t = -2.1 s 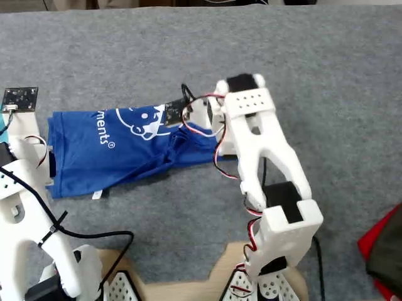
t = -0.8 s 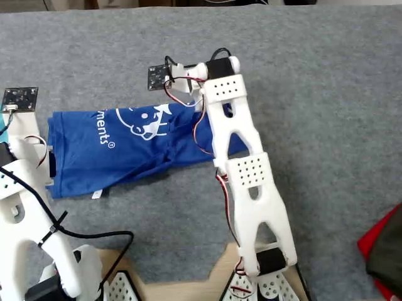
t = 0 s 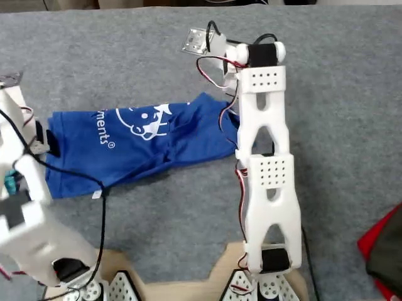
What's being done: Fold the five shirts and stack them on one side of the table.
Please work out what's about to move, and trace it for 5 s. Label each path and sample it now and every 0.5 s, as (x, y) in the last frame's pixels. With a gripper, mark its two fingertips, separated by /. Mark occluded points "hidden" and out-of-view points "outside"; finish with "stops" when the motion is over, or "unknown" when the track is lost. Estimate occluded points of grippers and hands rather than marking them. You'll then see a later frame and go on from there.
blue printed shirt: (144, 144) (144, 144) (144, 143) (145, 141) (156, 135) (178, 134) (188, 134) (193, 134) stops
left gripper: (59, 157)/(43, 162) (59, 150)/(46, 156) (57, 148)/(50, 152) (60, 139)/(56, 141) (92, 115)/(87, 116) (162, 116)/(157, 116) (197, 123)/(193, 121) (215, 131)/(210, 129) (211, 126)/(202, 126) (201, 118)/(187, 120) (198, 114)/(179, 117)
right gripper: (230, 110)/(234, 105) (230, 110)/(234, 105) (231, 109)/(235, 104) (239, 102)/(247, 96) (264, 91)/(275, 87) (315, 100)/(326, 101) (325, 102)/(337, 104) (325, 102)/(337, 104) (324, 101)/(336, 104) stops

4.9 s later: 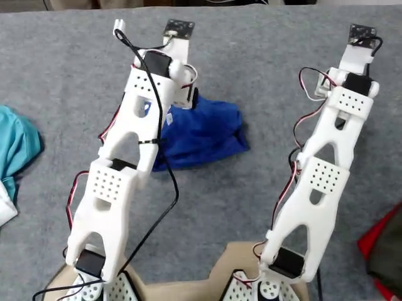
left gripper: (193, 112)/(175, 115) (215, 123)/(197, 124) (215, 132)/(205, 131) (214, 137)/(208, 135) (218, 142)/(214, 140) (226, 149)/(221, 147) (235, 151)/(227, 149) (234, 133)/(212, 133) (172, 111)/(156, 114) (146, 112)/(129, 117) (102, 109)/(82, 116)
right gripper: (322, 100)/(334, 103) (322, 100)/(334, 103) (322, 100)/(334, 103) (322, 100)/(334, 103) (322, 100)/(334, 103) (322, 100)/(334, 103) (322, 100)/(334, 103) (308, 100)/(320, 101) (248, 100)/(259, 96) (227, 112)/(237, 106) (212, 119)/(222, 111)

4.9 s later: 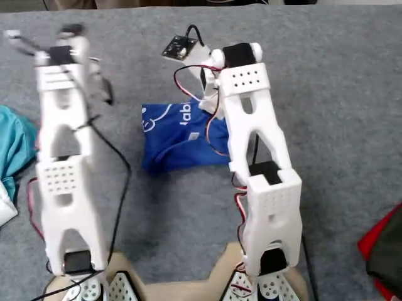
left gripper: (111, 105)/(92, 112) (63, 124)/(44, 135) (65, 139)/(45, 149) (65, 139)/(45, 149) (65, 139)/(45, 149) (65, 139)/(45, 149) (65, 139)/(45, 149) (84, 134)/(60, 142) (97, 137)/(71, 143) stops
right gripper: (214, 119)/(224, 112) (206, 118)/(217, 109) (212, 120)/(221, 113) (216, 120)/(221, 116) (223, 126)/(227, 122) (229, 140)/(234, 137) (232, 164)/(237, 160) (241, 120)/(251, 112) (229, 114)/(240, 106) (225, 119)/(235, 111) (226, 121)/(234, 114)

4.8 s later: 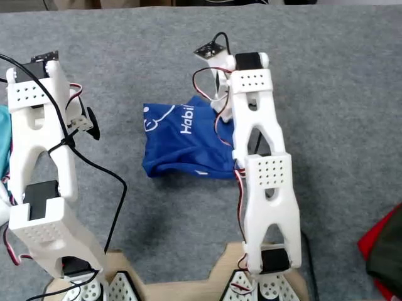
blue printed shirt: (193, 139) (193, 138) (193, 137) (193, 136) (193, 136) (194, 126) (192, 118) (275, 109) (357, 149) (376, 155) (379, 169)
left gripper: (98, 139)/(72, 146) (98, 139)/(72, 146) (98, 139)/(72, 146) (98, 139)/(72, 146) (98, 139)/(72, 146) (98, 139)/(72, 146) (98, 139)/(72, 146) (87, 143)/(61, 150) (80, 144)/(54, 152) (78, 137)/(52, 145) (83, 145)/(57, 153)
right gripper: (225, 122)/(234, 115) (226, 118)/(234, 112) (226, 115)/(233, 109) (223, 116)/(231, 109) (222, 116)/(228, 111) (222, 98)/(226, 94) (218, 88)/(222, 84) (305, 85)/(310, 84) outside outside outside

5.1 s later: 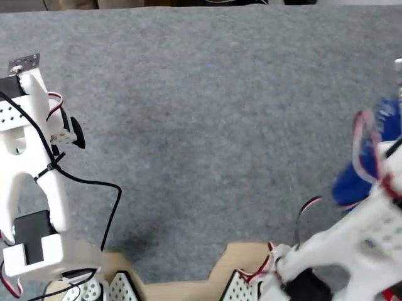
blue printed shirt: (380, 172) (380, 229) (380, 248) (383, 252) stops
white shirt: hidden hidden hidden (5, 206) (5, 206) hidden (5, 206) (5, 206) (5, 206) (3, 201) (24, 143)
left gripper: (84, 148)/(58, 156) (84, 148)/(58, 156) (86, 148)/(60, 155) (95, 147)/(68, 152) (98, 145)/(71, 152) (90, 146)/(63, 152) outside outside outside outside (26, 94)/(21, 97)
right gripper: outside outside outside outside outside outside (284, 150)/(298, 144) (261, 144)/(275, 137) (246, 140)/(260, 132) (246, 142)/(260, 133) (253, 141)/(267, 133)

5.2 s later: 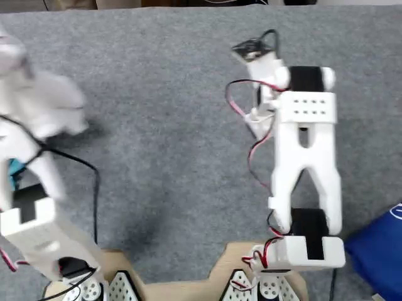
white shirt: (39, 107) (91, 139) (143, 172) (163, 185) (163, 185) (164, 177) (186, 170) (218, 169) (224, 169) stops
left gripper: (26, 94)/(21, 97) (88, 118)/(70, 120) (150, 142)/(118, 144) outside outside outside outside (45, 180)/(16, 203) (48, 186)/(18, 210) (24, 208)/(0, 232) (19, 216)/(0, 240)
right gripper: (258, 140)/(272, 132) (273, 144)/(286, 137) (287, 148)/(301, 142) (234, 163)/(245, 156) (138, 186)/(141, 175) (134, 148)/(137, 143) (198, 124)/(203, 120) (273, 139)/(280, 130) (230, 167)/(236, 152) (169, 175)/(170, 161) (163, 163)/(165, 152)

